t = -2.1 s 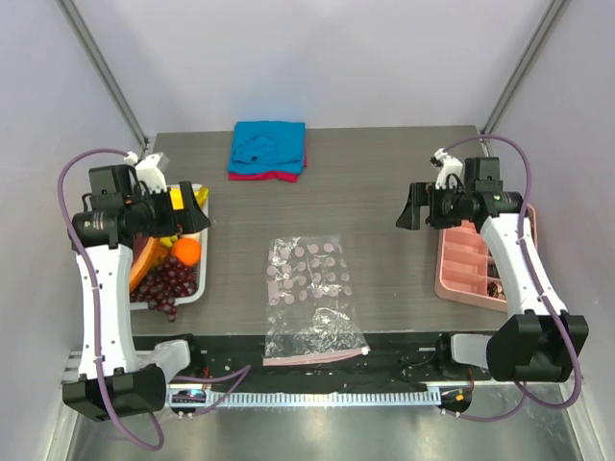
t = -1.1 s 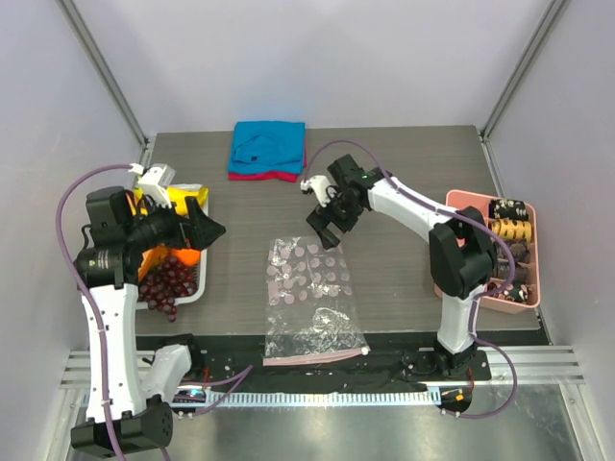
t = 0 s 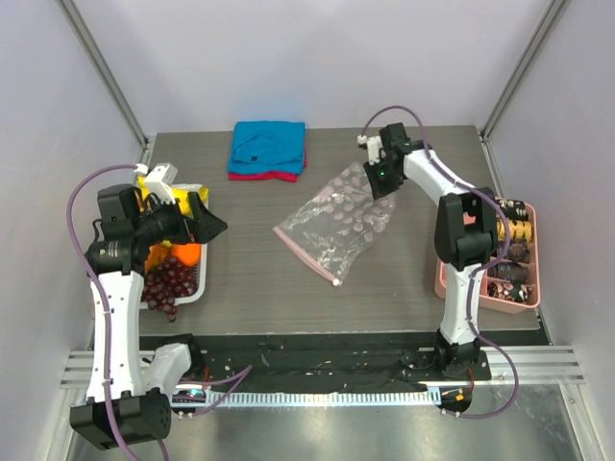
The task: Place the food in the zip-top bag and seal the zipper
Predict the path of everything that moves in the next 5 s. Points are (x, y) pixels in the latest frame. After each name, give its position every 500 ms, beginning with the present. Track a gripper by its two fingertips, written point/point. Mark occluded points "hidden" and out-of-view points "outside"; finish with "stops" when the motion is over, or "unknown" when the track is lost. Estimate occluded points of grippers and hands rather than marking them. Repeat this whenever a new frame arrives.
clear zip-top bag with pink dots: (338, 221) (338, 218) (339, 218) (340, 217) (341, 217) (341, 213) (337, 202) (348, 198) (329, 210) stops
left gripper: (228, 226)/(195, 192) (224, 221)/(191, 186) (218, 215)/(182, 181) (213, 212)/(176, 179) (213, 212)/(176, 181) (214, 211)/(176, 180) (217, 209)/(176, 177) (255, 199)/(217, 163) (292, 194)/(254, 159) (295, 199)/(270, 175) (294, 203)/(291, 200)
right gripper: (375, 199)/(379, 197) (331, 217)/(327, 195) (301, 237)/(275, 211) (294, 250)/(266, 227) (293, 253)/(273, 236) (298, 243)/(294, 237) (306, 214)/(309, 213) (315, 199)/(317, 200) (298, 209)/(300, 211) stops

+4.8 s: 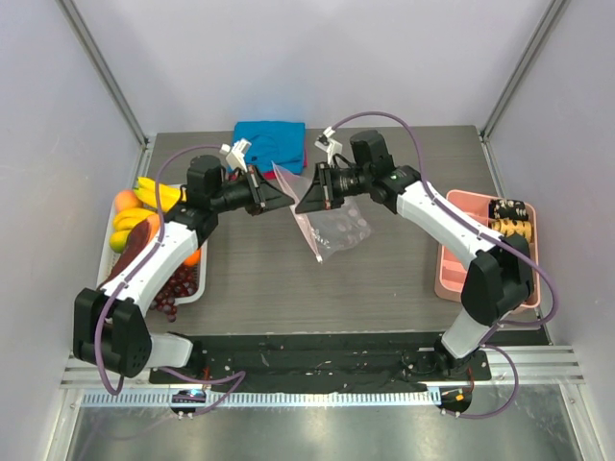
clear zip-top bag with pink dots: (327, 211) (323, 209) (319, 208) (324, 215) (329, 226) (335, 222) (338, 219) (340, 217) stops
left gripper: (294, 202)/(291, 199) (293, 204)/(291, 202) (280, 207)/(278, 204) (273, 214)/(264, 187) (234, 215)/(224, 171) (185, 260)/(198, 217) (174, 266)/(196, 226) (171, 241)/(188, 220) (157, 229)/(170, 223) (156, 224)/(169, 222) (153, 216)/(165, 216)
right gripper: (294, 211)/(297, 213) (304, 203)/(306, 205) (319, 198)/(322, 199) (329, 199)/(332, 201) (329, 209)/(332, 211) (326, 207)/(329, 209) (325, 205)/(328, 207) (324, 204)/(326, 206) stops

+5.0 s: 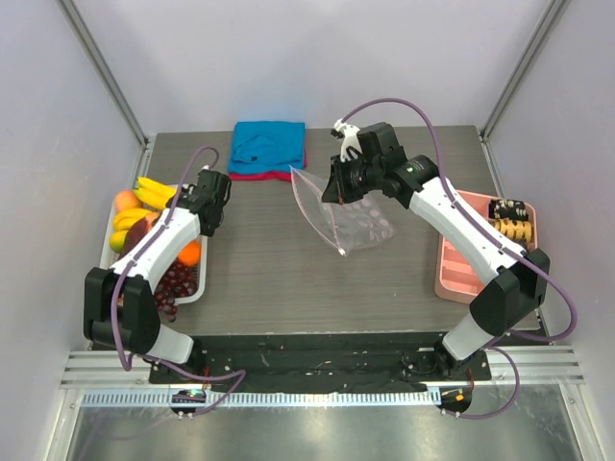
clear zip-top bag with pink dots: (339, 212) (339, 211) (339, 211) (324, 198) (294, 188) (285, 196) (291, 195) (290, 190) (291, 194) (302, 200) (310, 199)
orange and dark red food slice: (137, 254) (134, 236) (141, 189) (185, 162) (236, 113) (258, 105) (264, 133) (271, 156) (285, 182) (286, 193) (292, 194)
left gripper: (154, 217)/(165, 217) (151, 202)/(160, 200) (153, 160)/(164, 158) (195, 146)/(206, 142) (227, 90)/(226, 83) (247, 77)/(243, 69) (258, 107)/(254, 99) (265, 131)/(262, 124) (274, 153)/(271, 146) (270, 160)/(267, 154) (278, 161)/(253, 131)
right gripper: (322, 200)/(325, 202) (322, 199)/(325, 201) (322, 198)/(325, 200) (312, 180)/(314, 183) (299, 171)/(300, 174) (290, 175)/(292, 178) (286, 169)/(288, 172) (284, 162)/(286, 165) (287, 165)/(289, 168) (287, 162)/(289, 165) (286, 153)/(288, 156)

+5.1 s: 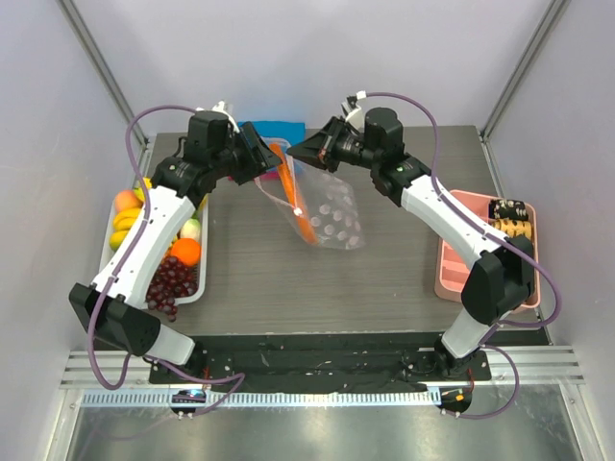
clear zip-top bag with pink dots: (311, 198) (307, 194) (305, 189) (282, 189) (293, 203) (298, 214) (303, 215) stops
orange and dark red food slice: (294, 194) (290, 185) (288, 182) (283, 215) (305, 225) (315, 233) stops
yellow banana bunch: (172, 199) (172, 199) (172, 199) (172, 199) (172, 199) (172, 199) (172, 199) (170, 199) (168, 199) (169, 194) (178, 182)
left gripper: (282, 161)/(250, 123) (259, 158)/(230, 116) (279, 173)/(257, 127) (284, 165)/(282, 160) (273, 188)/(271, 184) (255, 199)/(241, 152) (222, 199)/(229, 157) (208, 200)/(223, 197) (198, 194)/(209, 193) (188, 189)/(198, 188) (185, 180)/(194, 179)
right gripper: (286, 151)/(288, 154) (293, 145)/(295, 148) (293, 146)/(295, 149) (295, 148)/(297, 151) (304, 164)/(306, 166) (310, 179)/(312, 182) stops

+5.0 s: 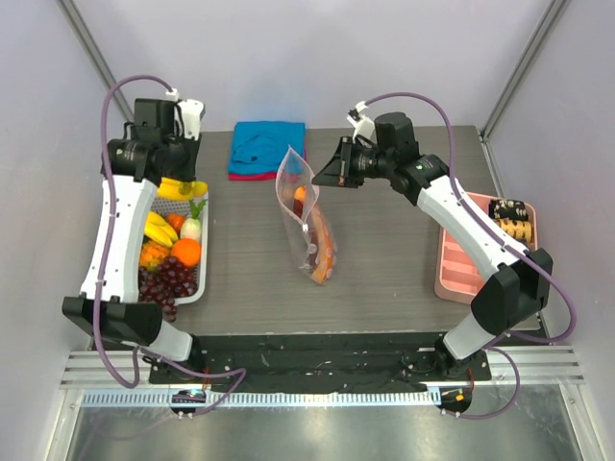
clear zip-top bag with pink dots: (304, 215) (303, 219) (305, 220) (310, 221) (310, 220) (305, 221) (302, 221) (292, 224) (291, 225) stops
orange and dark red food slice: (315, 234) (315, 238) (316, 239) (318, 239) (320, 239) (320, 240) (316, 242) (306, 240) (303, 240) (301, 241) (298, 243)
yellow banana bunch: (173, 185) (228, 141) (305, 138) (313, 170) (300, 175) (291, 188) (297, 195) (289, 201) (291, 203) (291, 207) (289, 218)
left gripper: (182, 183)/(191, 182) (221, 142)/(224, 136) (281, 127)/(280, 122) (288, 154)/(287, 149) (274, 158)/(273, 154) (271, 170)/(269, 166) (290, 183)/(291, 178) (283, 194)/(290, 191) (283, 199)/(292, 196) (281, 204)/(292, 201) (278, 213)/(298, 202)
right gripper: (312, 181)/(314, 183) (312, 187)/(314, 190) (317, 187)/(318, 190) (328, 183)/(329, 185) (326, 183)/(328, 186) (322, 183)/(324, 186) (320, 185)/(322, 188) (313, 188)/(315, 191) (306, 190)/(308, 193) (304, 187)/(306, 190) (303, 183)/(305, 186)

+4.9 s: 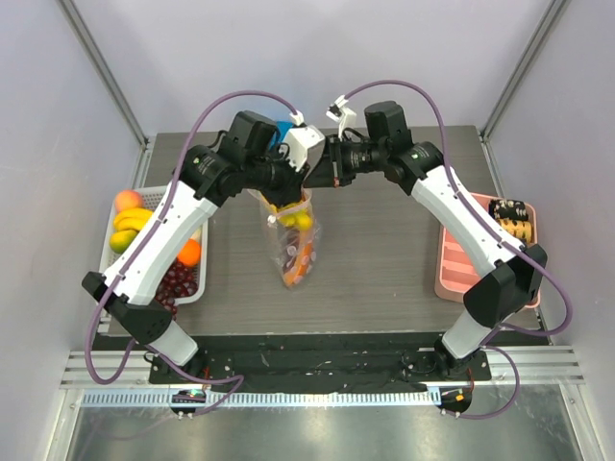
yellow banana bunch: (290, 211) (285, 236) (287, 237) stops
left gripper: (280, 206)/(292, 204) (274, 230)/(311, 199) (239, 197)/(242, 160) (176, 192)/(154, 151) (141, 213)/(120, 174) (128, 228)/(126, 207) (119, 240)/(137, 236) (120, 241)/(140, 237) (120, 241)/(141, 238) (119, 246)/(140, 244) (113, 237)/(135, 236)

